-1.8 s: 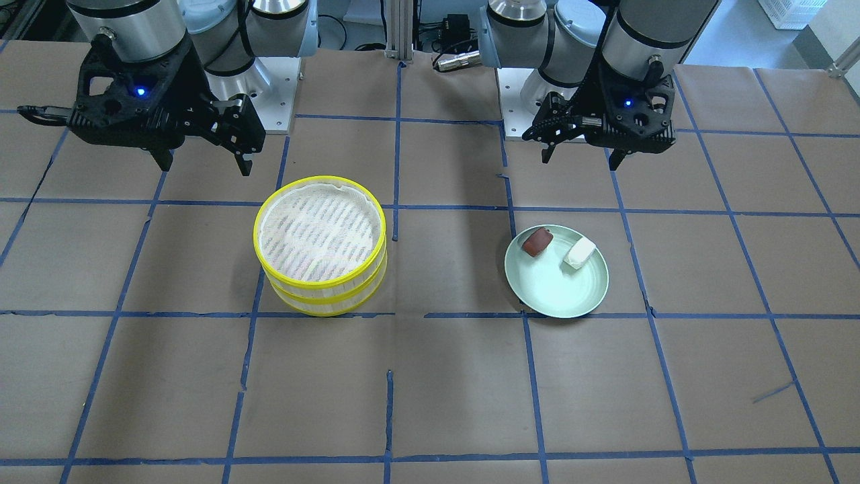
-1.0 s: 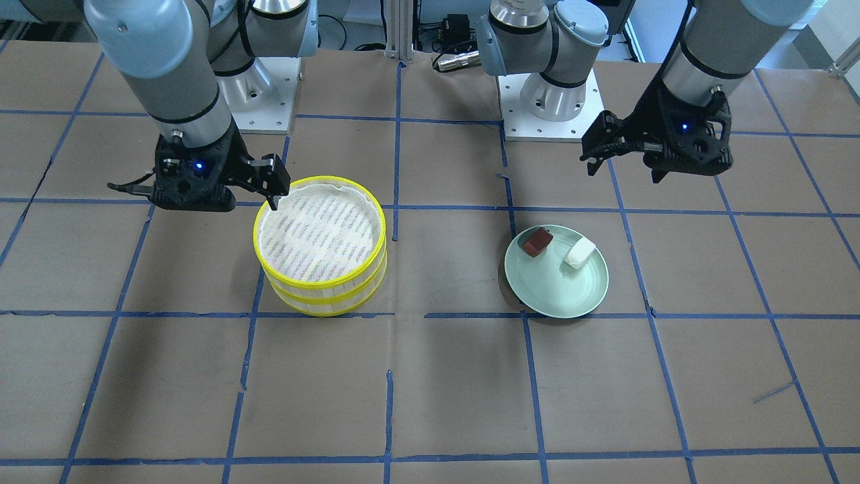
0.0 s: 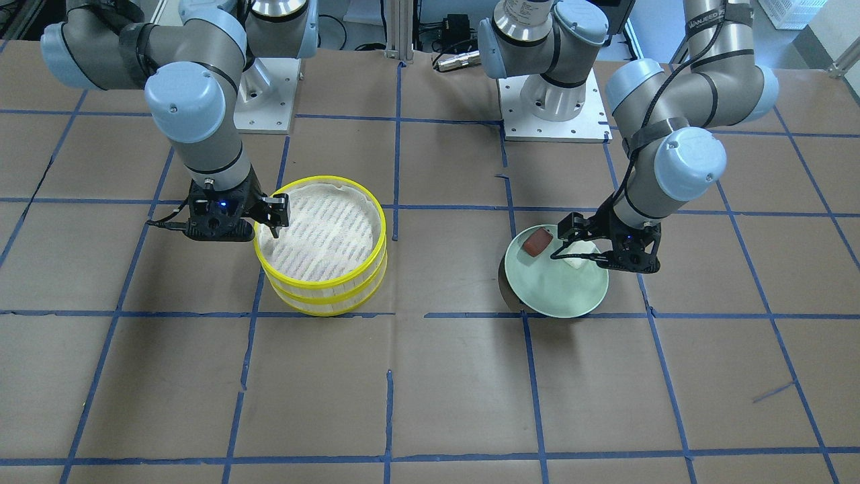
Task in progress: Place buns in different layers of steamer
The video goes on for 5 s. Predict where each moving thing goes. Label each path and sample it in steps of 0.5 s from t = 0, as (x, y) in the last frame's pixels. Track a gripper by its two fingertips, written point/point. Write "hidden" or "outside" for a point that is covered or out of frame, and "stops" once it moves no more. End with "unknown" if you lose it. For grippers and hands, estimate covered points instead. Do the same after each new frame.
yellow-rimmed steamer layer: (320, 238) (319, 237) (319, 235) (318, 234) (207, 231) (155, 230) (148, 231) (148, 230) (149, 229) (176, 231) (234, 236)
white bun: (579, 253) hidden hidden hidden (504, 242) (458, 245) (390, 252) (353, 260) (315, 267) (296, 272) hidden
robot's left gripper: (615, 248)/(569, 243) (602, 253)/(561, 245) (593, 255)/(569, 251) (590, 255)/(586, 254) (550, 241)/(546, 241) (454, 237)/(450, 238) (373, 245)/(369, 246) (346, 246)/(342, 247) (382, 248)/(337, 251) (546, 276)/(493, 271) (582, 247)/(538, 245)
robot's right gripper: (278, 233)/(236, 233) (267, 233)/(249, 233) (260, 232)/(255, 232) (236, 234)/(231, 234) (126, 238)/(121, 238) (79, 239)/(74, 239) (78, 239)/(72, 240) (79, 239)/(74, 240) (79, 238)/(74, 239) (90, 236)/(85, 237) (182, 244)/(177, 244)

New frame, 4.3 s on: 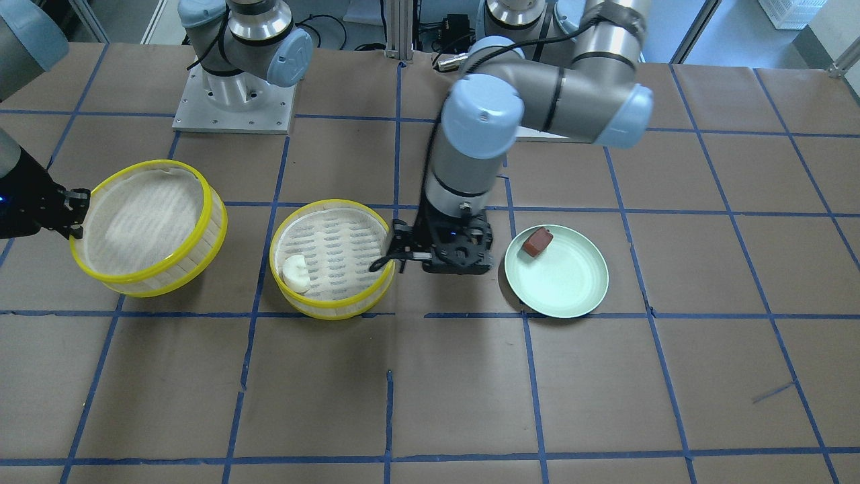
yellow-rimmed steamer layer: (149, 229) (207, 233) (265, 238) (322, 243) stops
brown bun: (536, 242) (536, 242) (536, 242) (536, 242) (537, 245) (537, 247) (521, 243) (505, 239) (488, 235) (433, 233) (371, 235)
robot's left gripper: (458, 270)/(404, 269) (588, 263)/(540, 258) (572, 237)/(530, 239) (562, 233)/(523, 237) (555, 241)/(528, 244) (544, 248)/(539, 248) (550, 245)/(544, 245) (513, 230)/(508, 230) (493, 227)/(489, 227) (448, 223)/(444, 224) (365, 226)/(360, 227)
robot's right gripper: (79, 236)/(74, 237) (135, 241)/(130, 242) (228, 243)/(223, 243) (256, 242)/(252, 242) (263, 242)/(258, 242) (264, 239)/(259, 239) (264, 237)/(259, 237) (265, 236)/(259, 236) (273, 233)/(243, 232) (260, 201)/(197, 199) (236, 178)/(164, 175)

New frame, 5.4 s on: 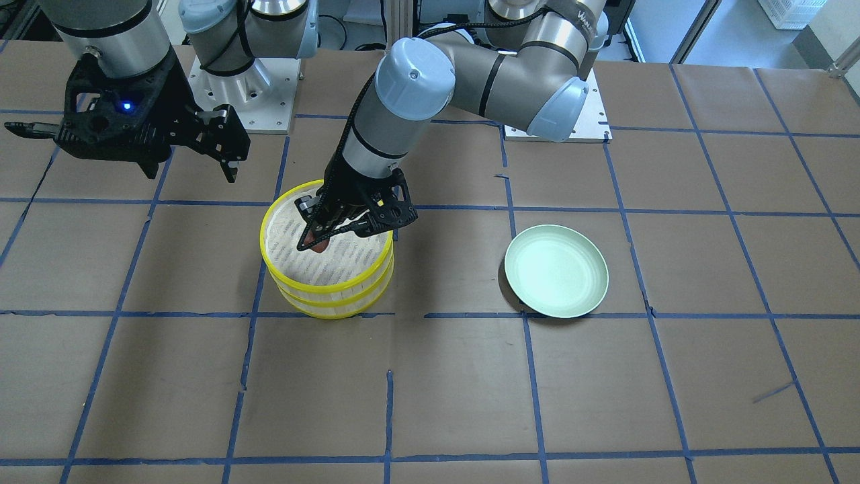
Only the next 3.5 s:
brown bun: (318, 242) (320, 262) (318, 265) stops
robot's left gripper: (323, 235)/(319, 237) (343, 229)/(301, 240) (392, 235)/(339, 241) (521, 233)/(464, 233) (616, 137)/(558, 140) (616, 122)/(558, 125) (607, 137)/(548, 138) (607, 144)/(548, 145)

